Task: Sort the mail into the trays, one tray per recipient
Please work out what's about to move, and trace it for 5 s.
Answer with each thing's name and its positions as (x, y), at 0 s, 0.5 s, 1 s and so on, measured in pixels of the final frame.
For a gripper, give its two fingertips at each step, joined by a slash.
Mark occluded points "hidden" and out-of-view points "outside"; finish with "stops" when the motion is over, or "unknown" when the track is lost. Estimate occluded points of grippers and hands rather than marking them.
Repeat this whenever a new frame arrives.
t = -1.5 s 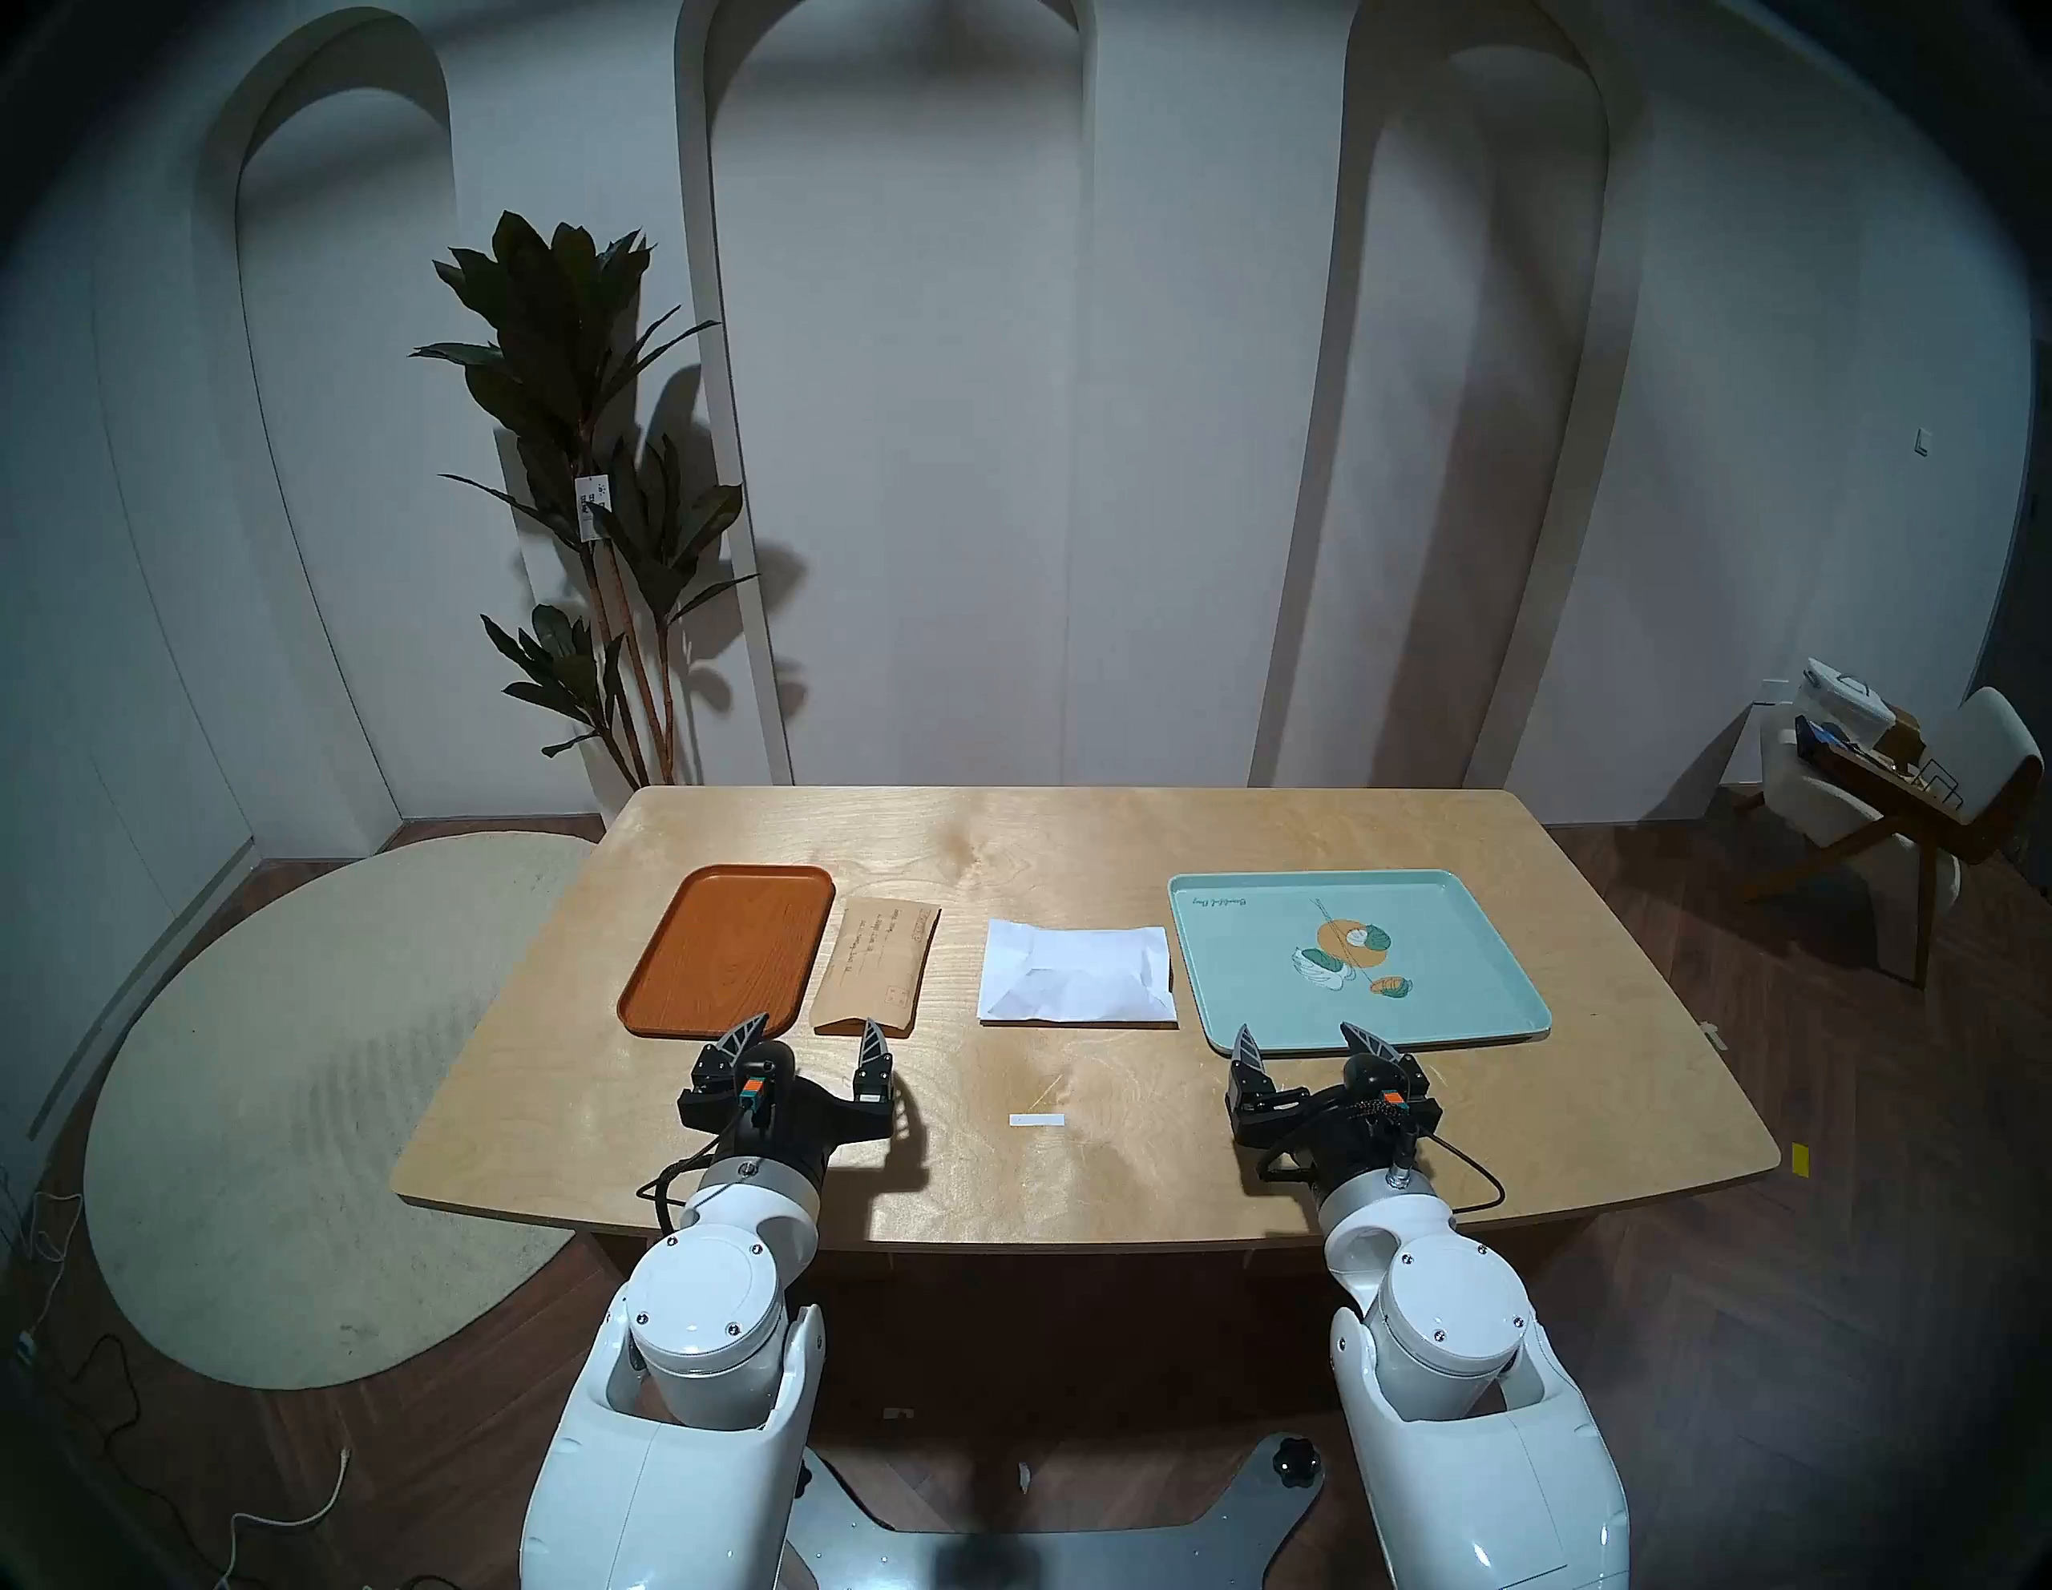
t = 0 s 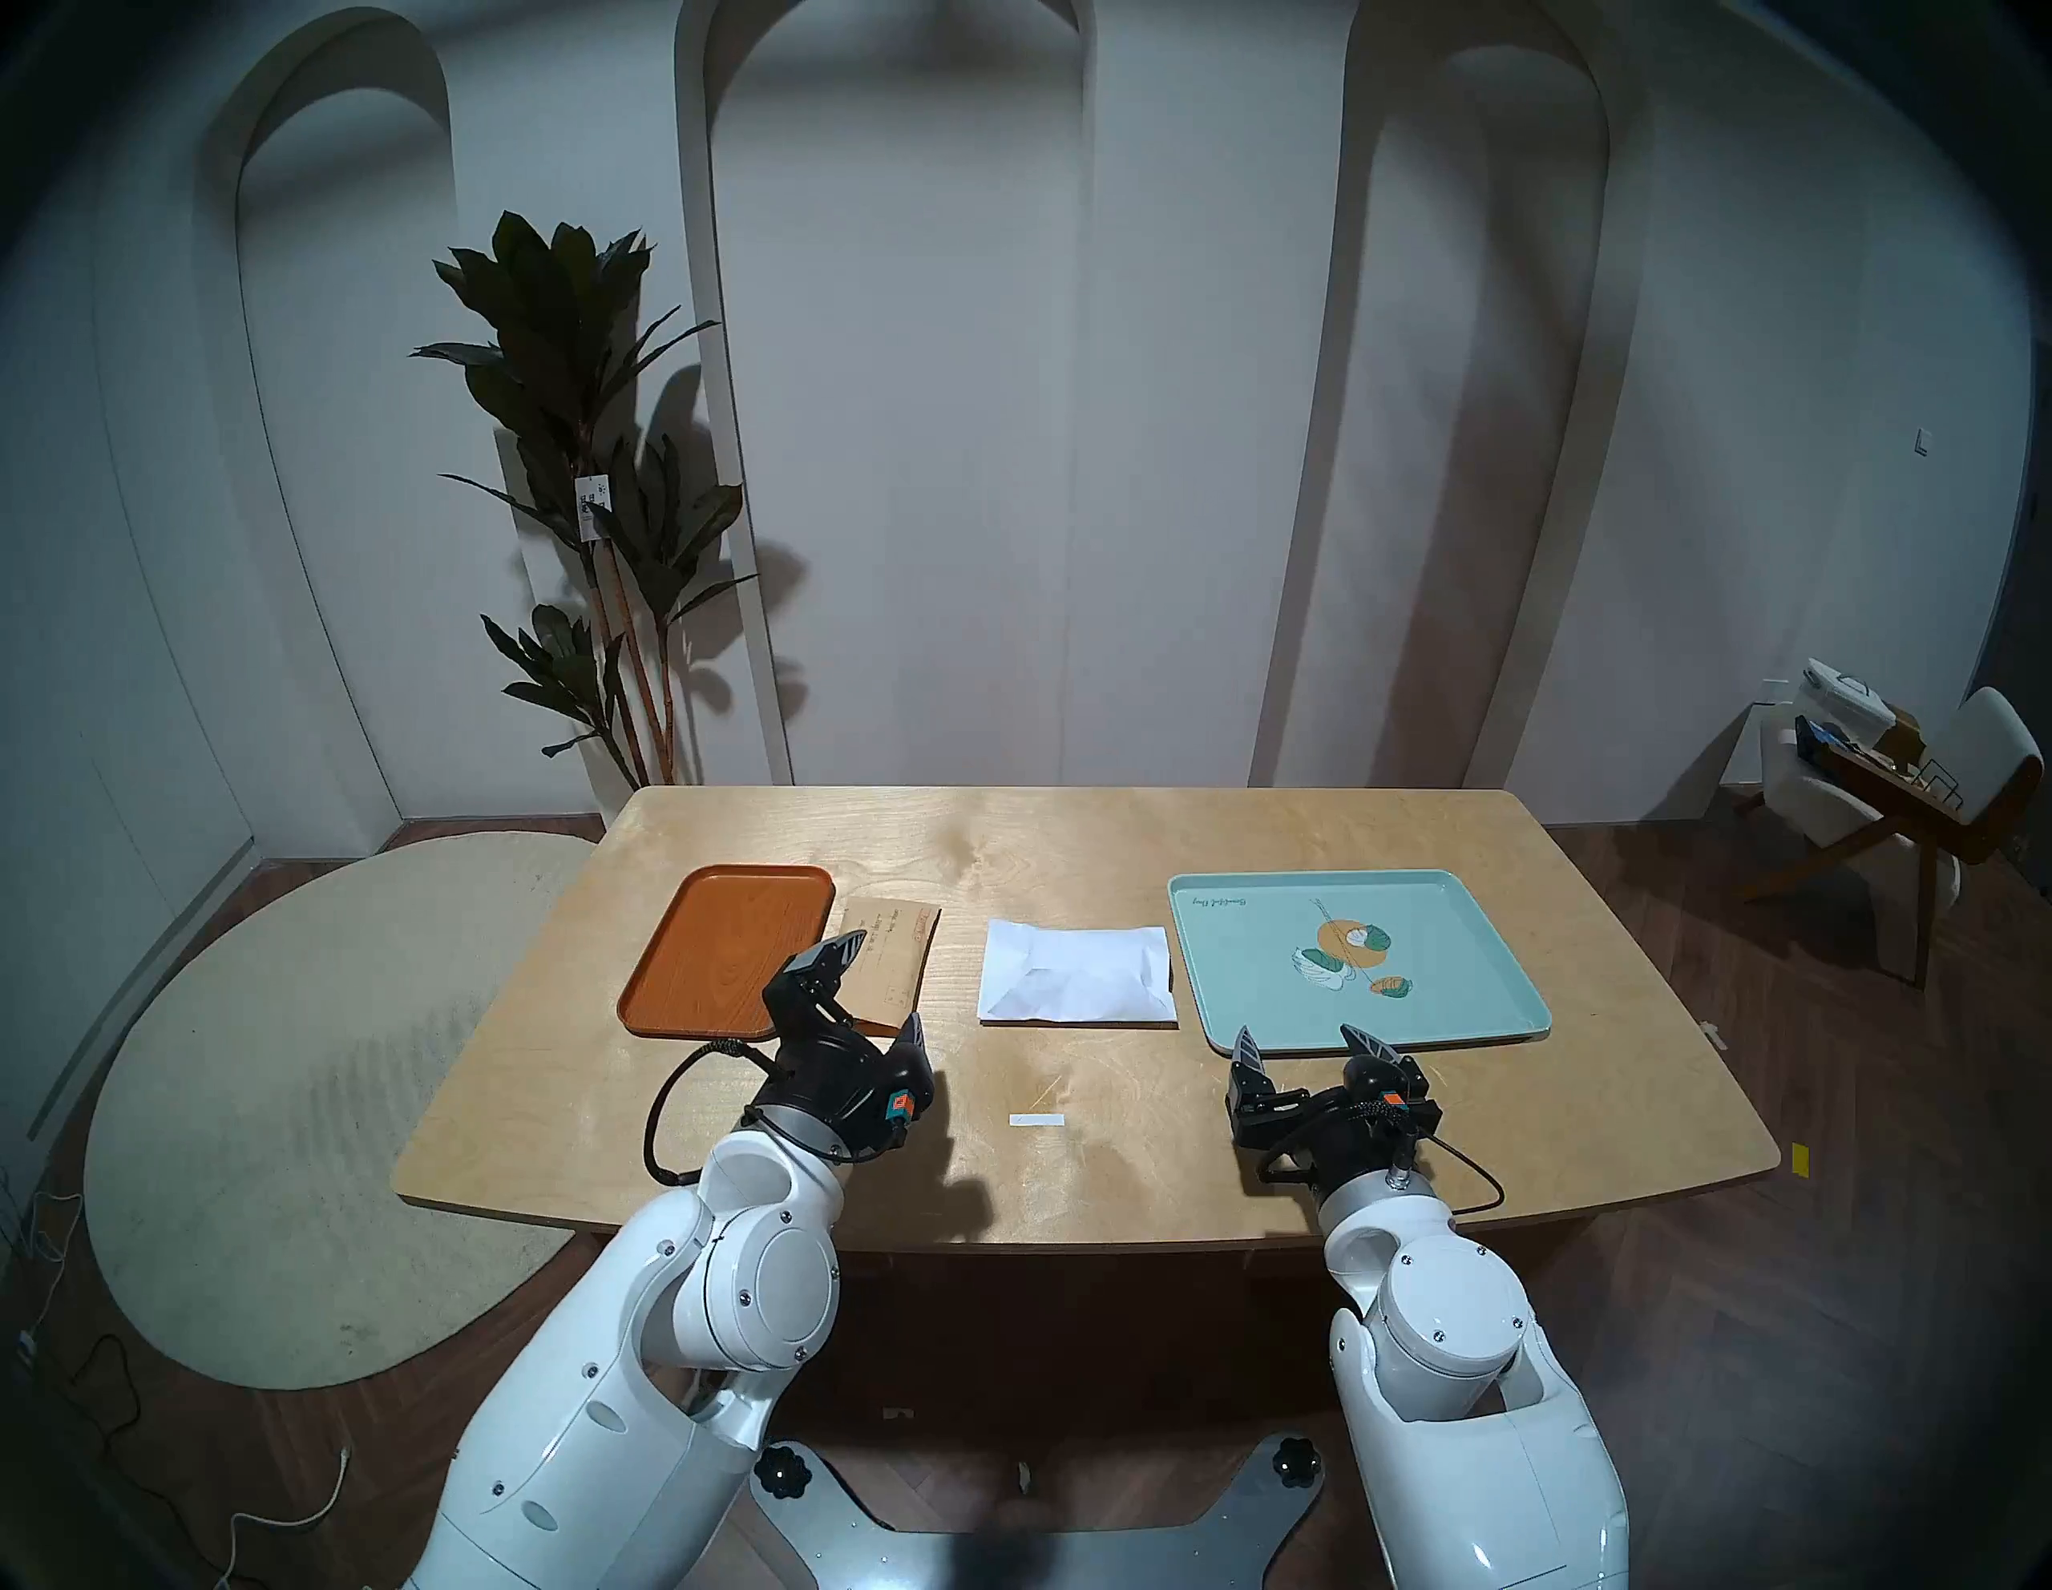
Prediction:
brown envelope: (875, 965) (875, 965) (875, 965) (875, 965) (875, 965) (875, 965) (875, 965) (865, 952) (840, 920) (814, 888) (787, 889)
left gripper: (859, 933)/(914, 1016) (854, 929)/(903, 1015) (848, 926)/(893, 1014) (845, 930)/(886, 1019) (854, 964)/(893, 1049) (859, 982)/(889, 1050) (852, 960)/(884, 1032) (834, 935)/(865, 1001) (802, 916)/(822, 954) (769, 898)/(779, 907) (742, 900)/(751, 909)

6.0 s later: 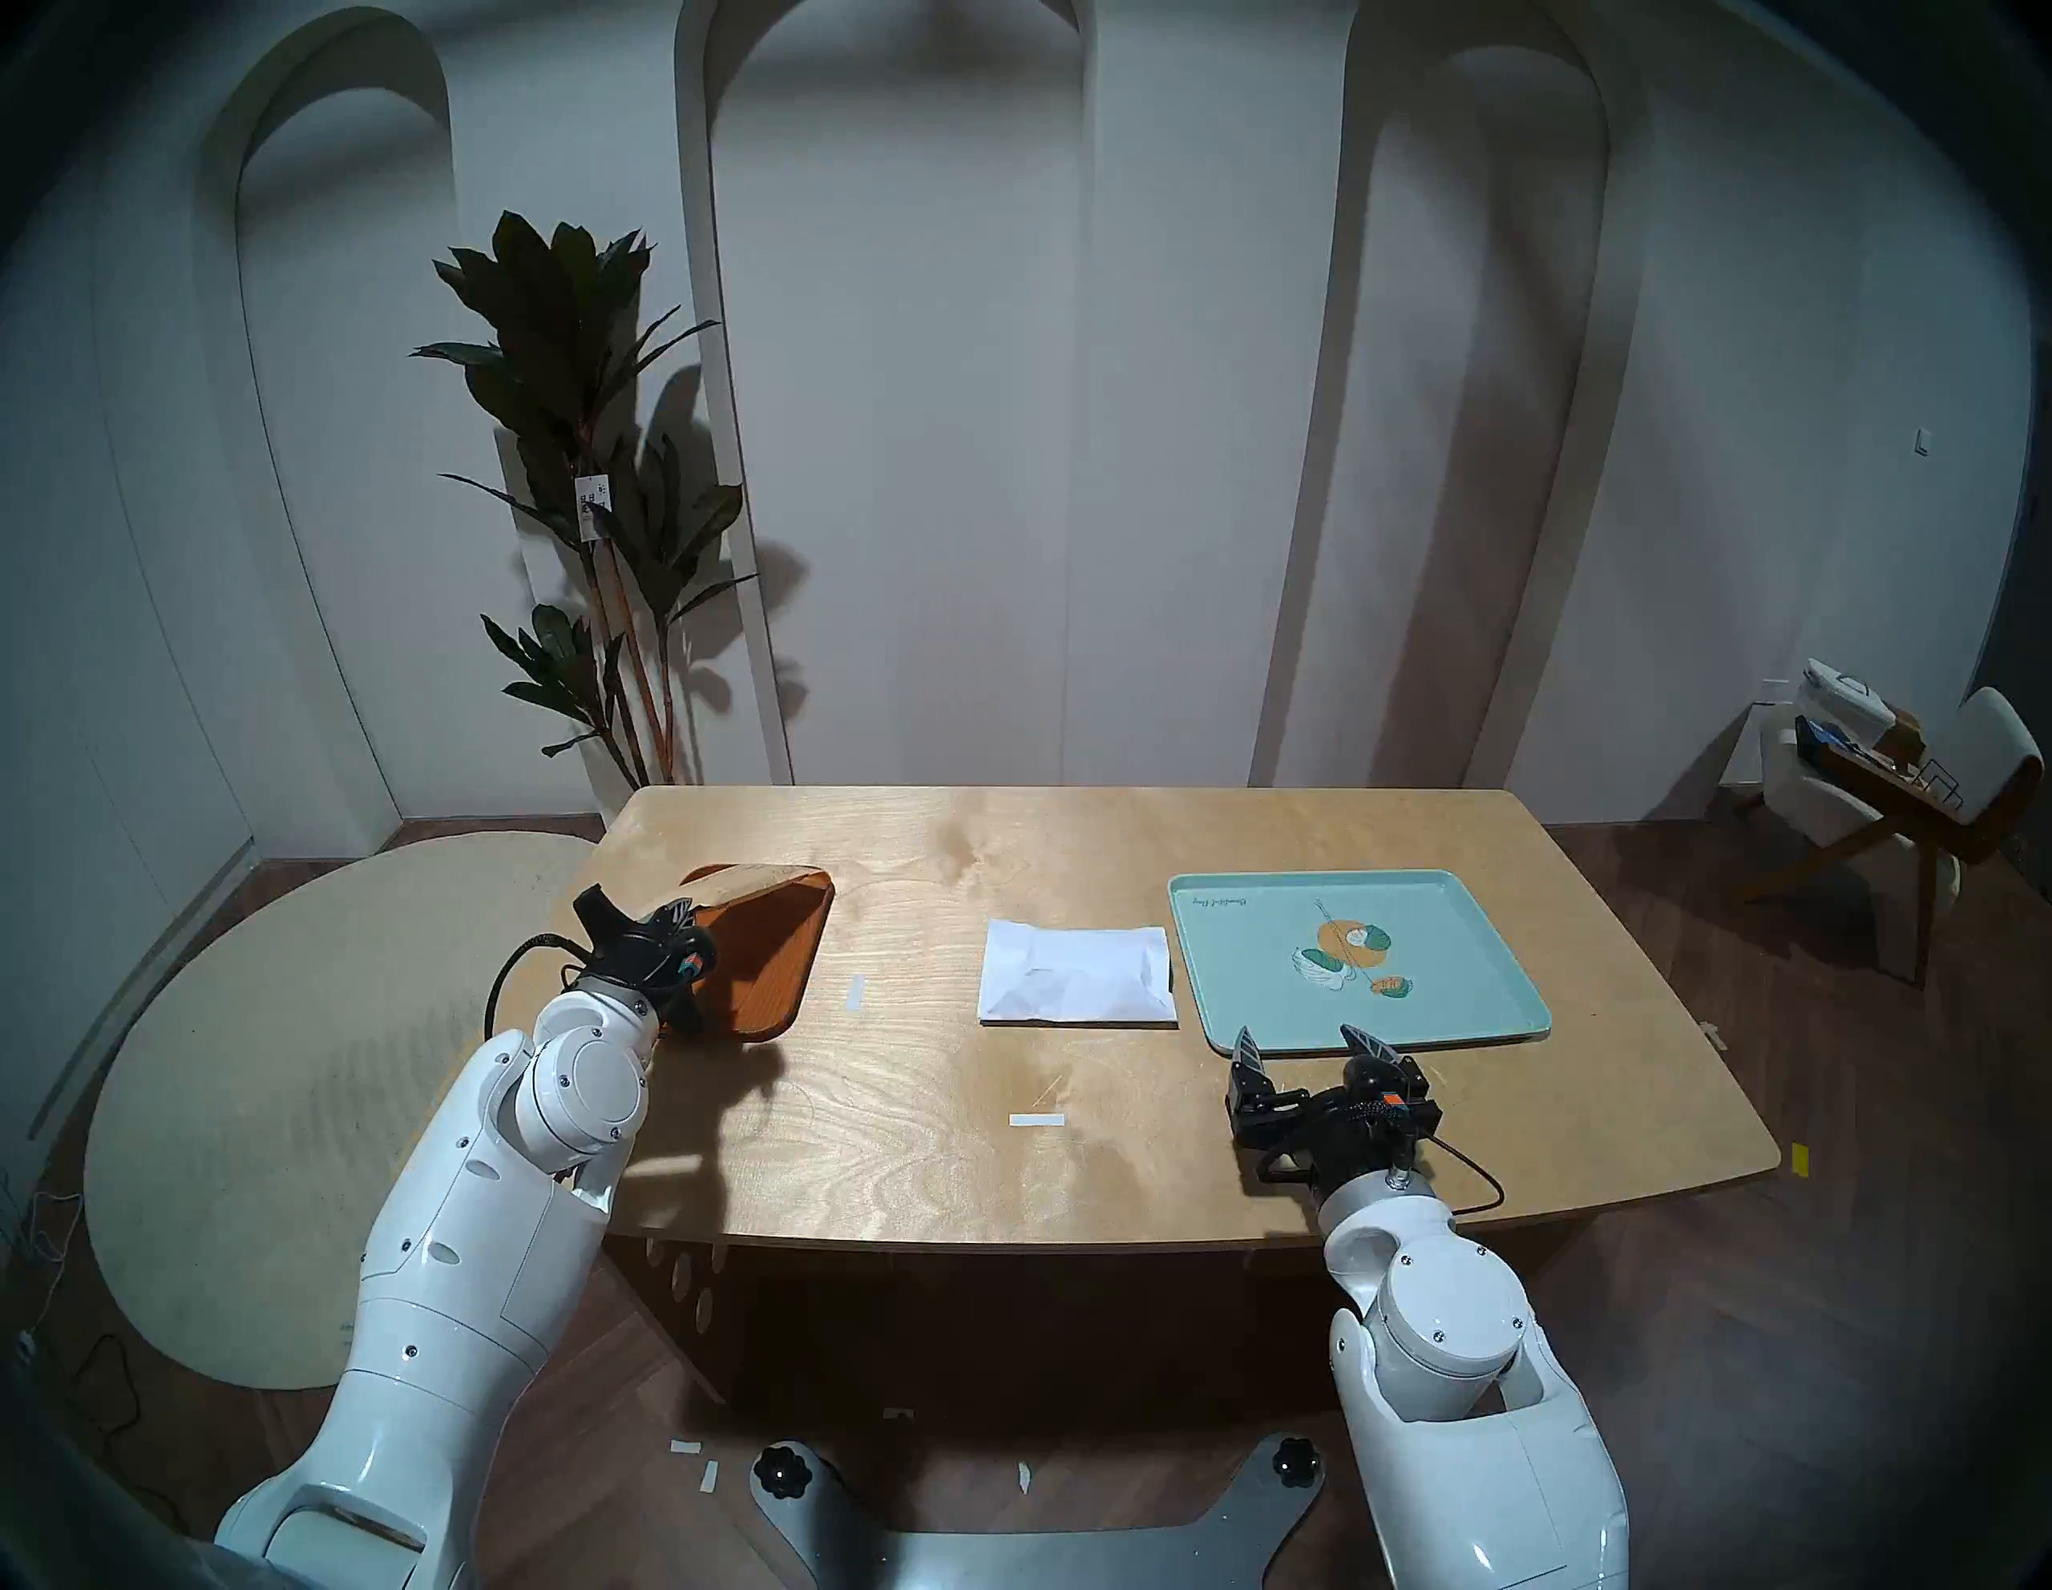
brown envelope: (731, 891) (731, 901) (750, 930) stops
left gripper: (686, 904)/(696, 914) (689, 910)/(699, 920) (677, 878)/(731, 958) (681, 876)/(733, 966) (682, 860)/(740, 946) (680, 824)/(753, 883) (677, 787)/(767, 820) (698, 770)/(796, 784) (723, 765)/(820, 771) stops
right gripper: (1244, 1029)/(1343, 1026) (1244, 1029)/(1343, 1026) (1244, 1029)/(1343, 1026) (1244, 1029)/(1343, 1026) (1244, 1029)/(1343, 1026) (1244, 1029)/(1343, 1026) (1244, 1029)/(1343, 1026) (1244, 1029)/(1343, 1026) (1241, 1020)/(1341, 1018) (1230, 1008)/(1299, 990) (1210, 1012)/(1205, 947)

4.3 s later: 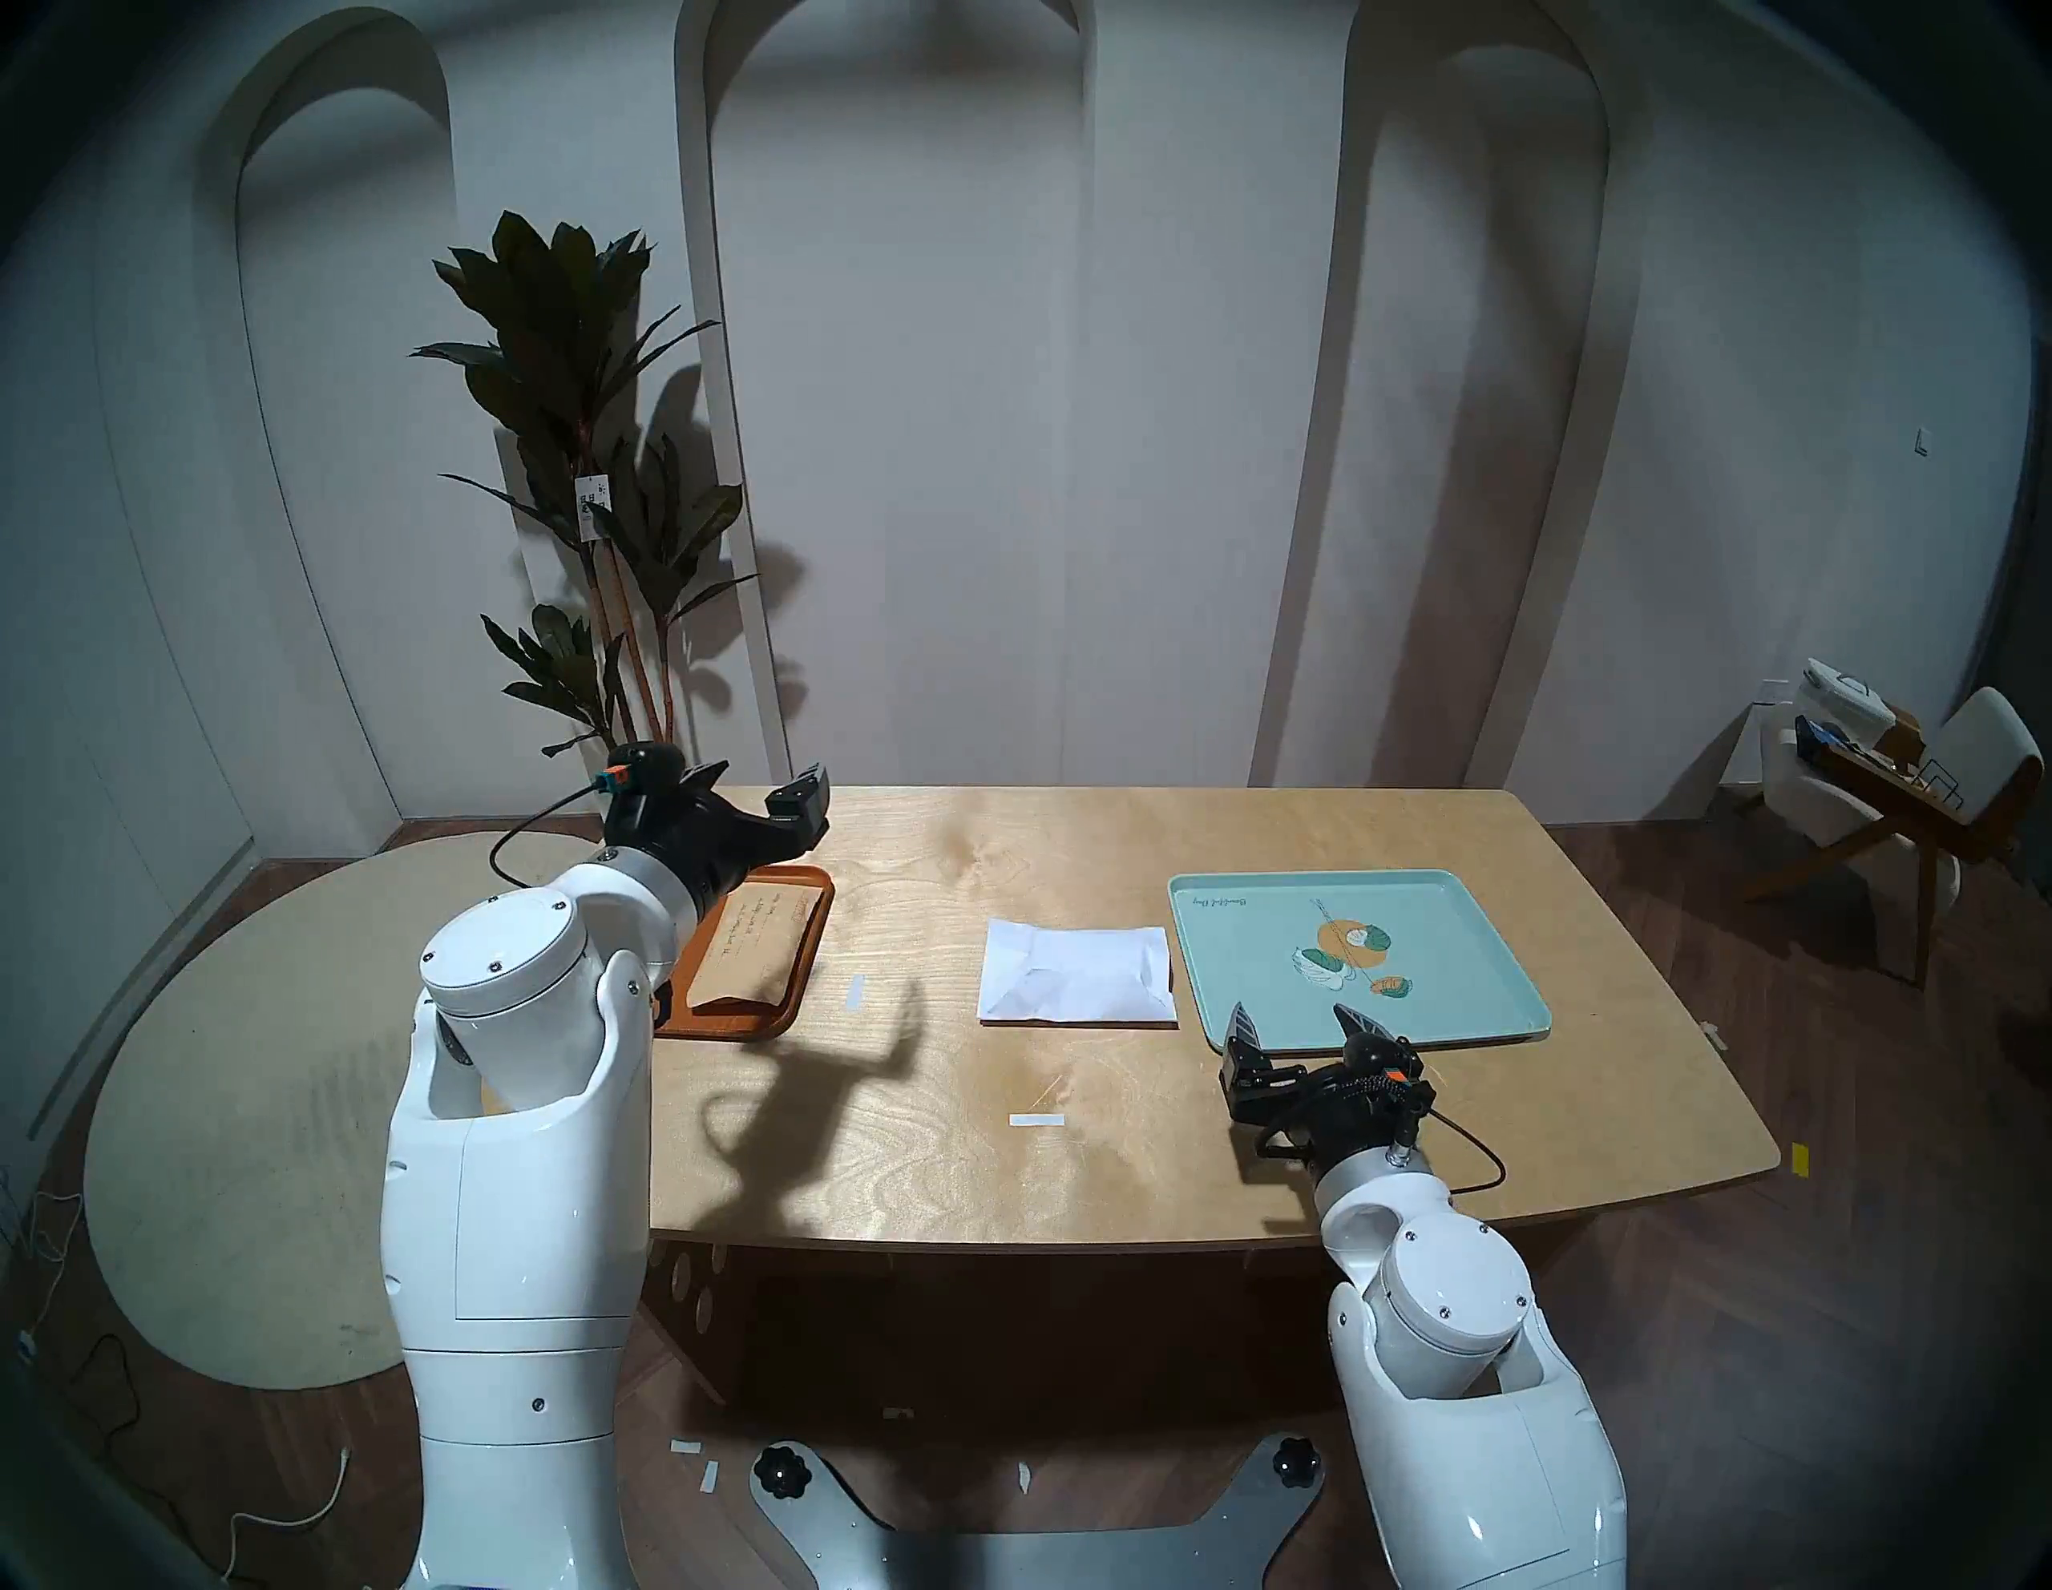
white envelope: (1077, 975) (1077, 975) (1077, 975) (1077, 975) (1077, 975) (1077, 975) (1071, 968) (1064, 942) (1125, 863) (1209, 841) (1280, 875)
right gripper: (1238, 1007)/(1337, 1007) (1218, 1010)/(1243, 964) (1201, 1020)/(1165, 938) (1197, 1054)/(1153, 979) (1180, 1064)/(1141, 990) (1159, 1028)/(1136, 970) (1150, 1009)/(1148, 982) (1142, 957)/(1148, 941) (1198, 859)/(1206, 840) (1280, 834)/(1290, 814) (1351, 868)/(1360, 846)

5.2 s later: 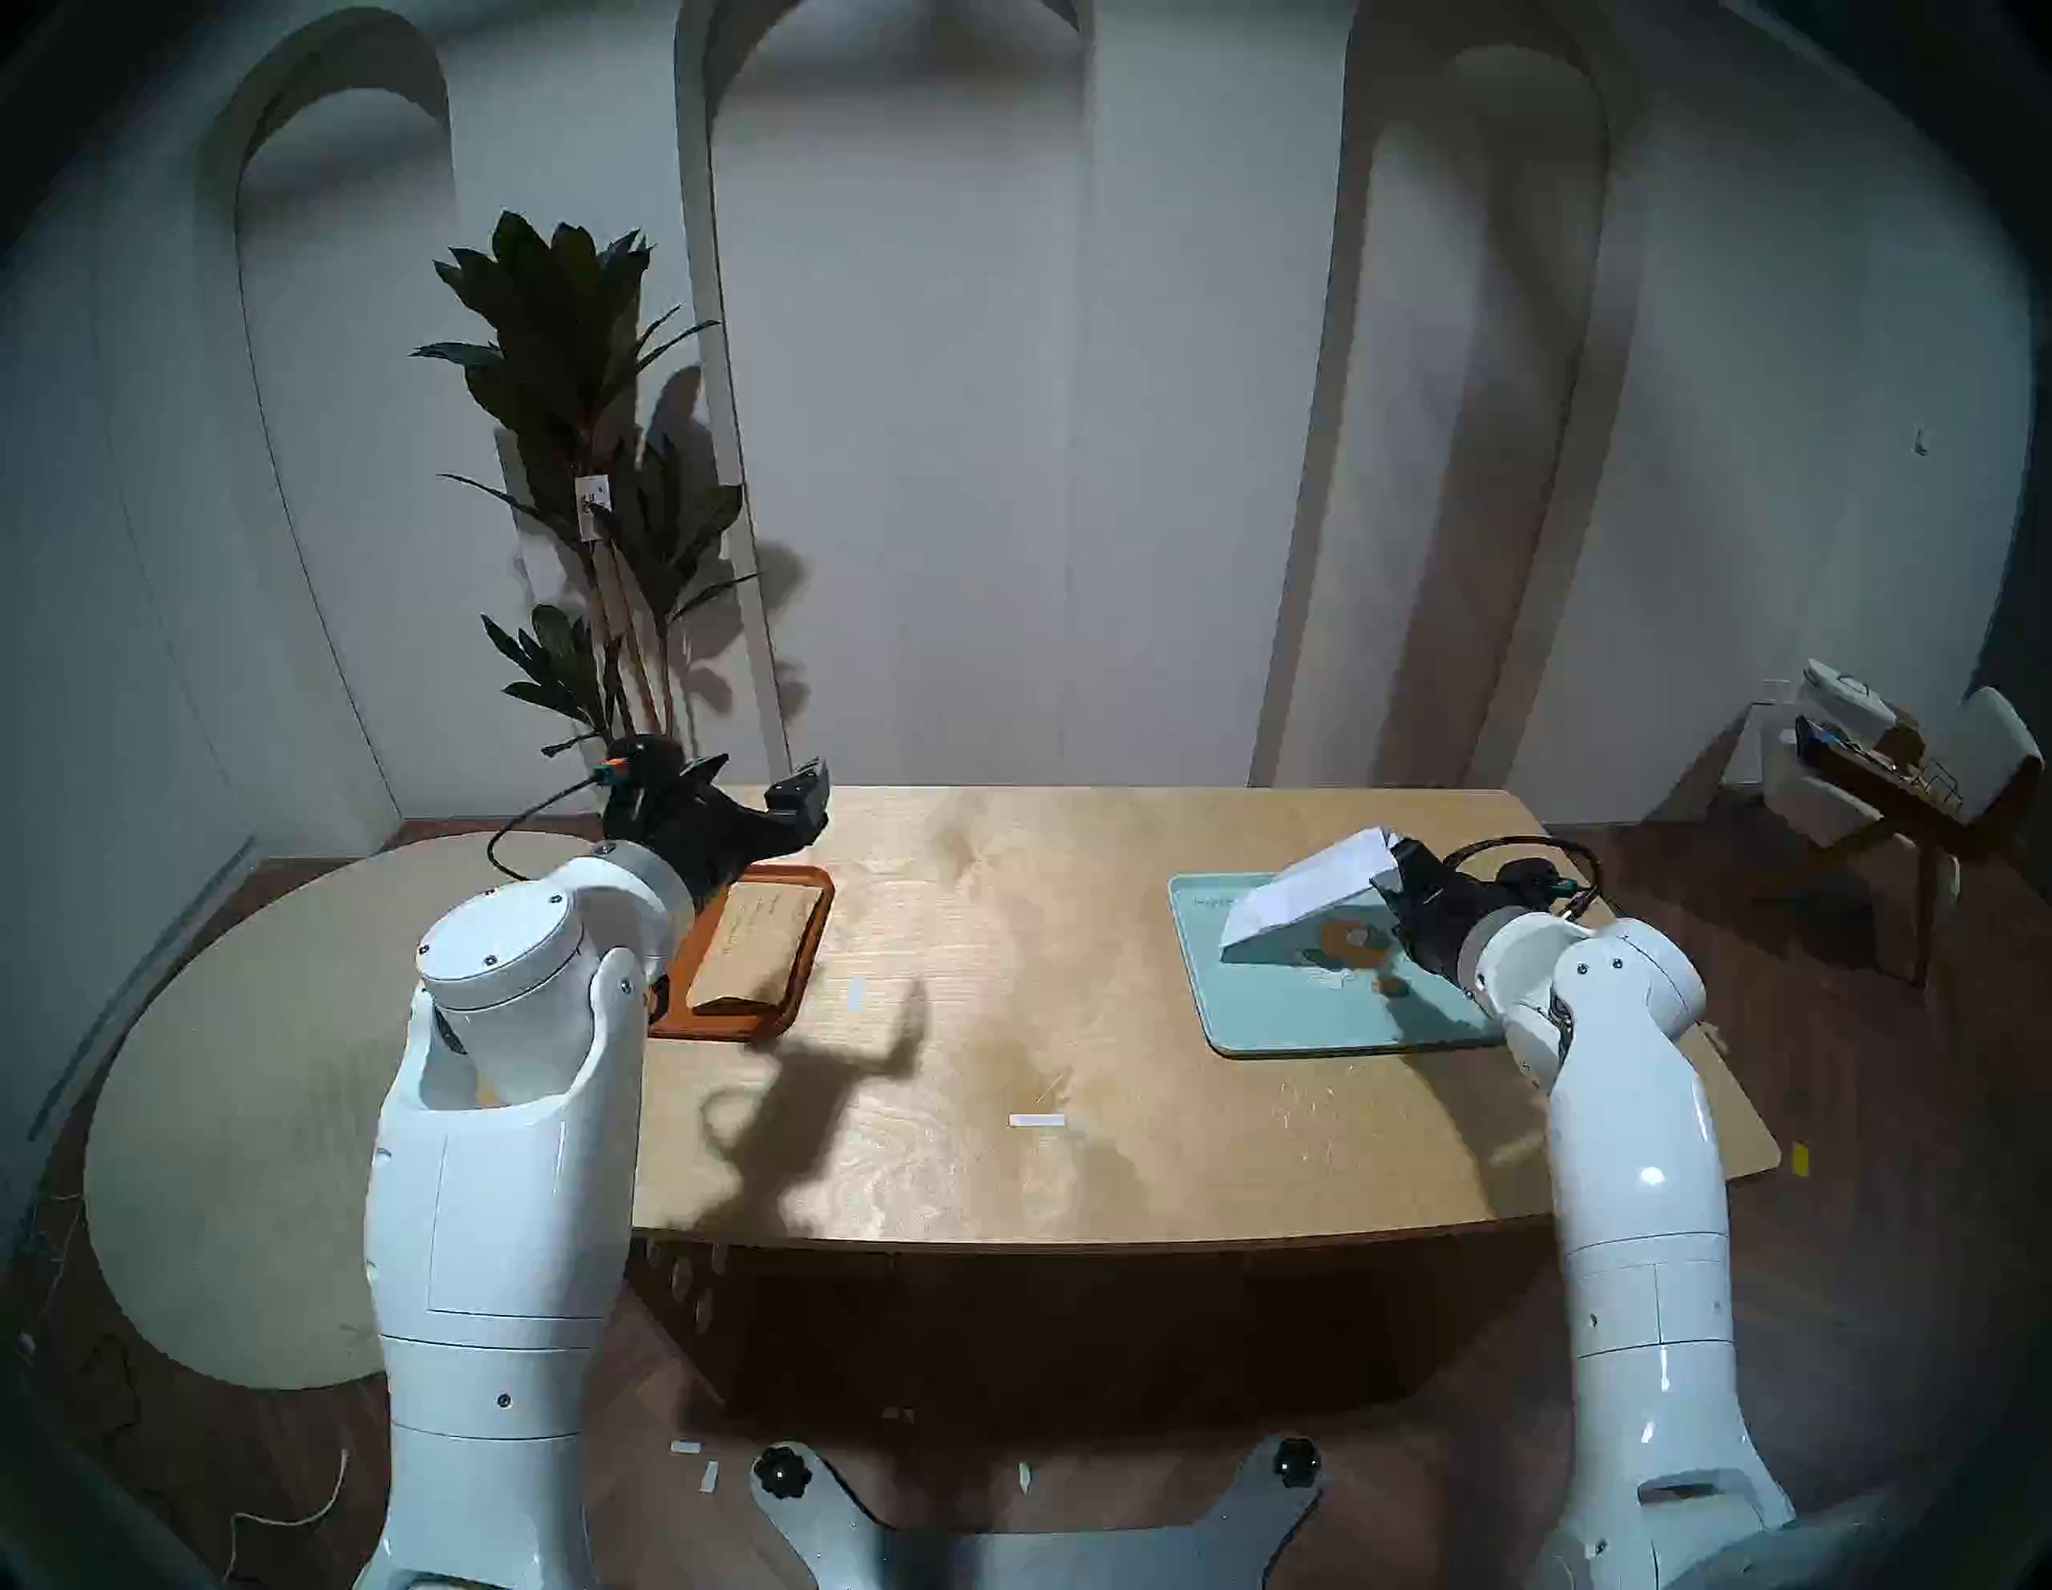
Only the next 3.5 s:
white envelope: (1308, 888) (1312, 920) (1315, 939) stops
right gripper: (1379, 881)/(1388, 859) (1389, 912)/(1366, 851) (1387, 921)/(1342, 838) (1380, 882)/(1350, 809) (1420, 772)/(1492, 751) (1427, 715)/(1540, 711) (1411, 695)/(1525, 683) (1401, 683)/(1517, 667)

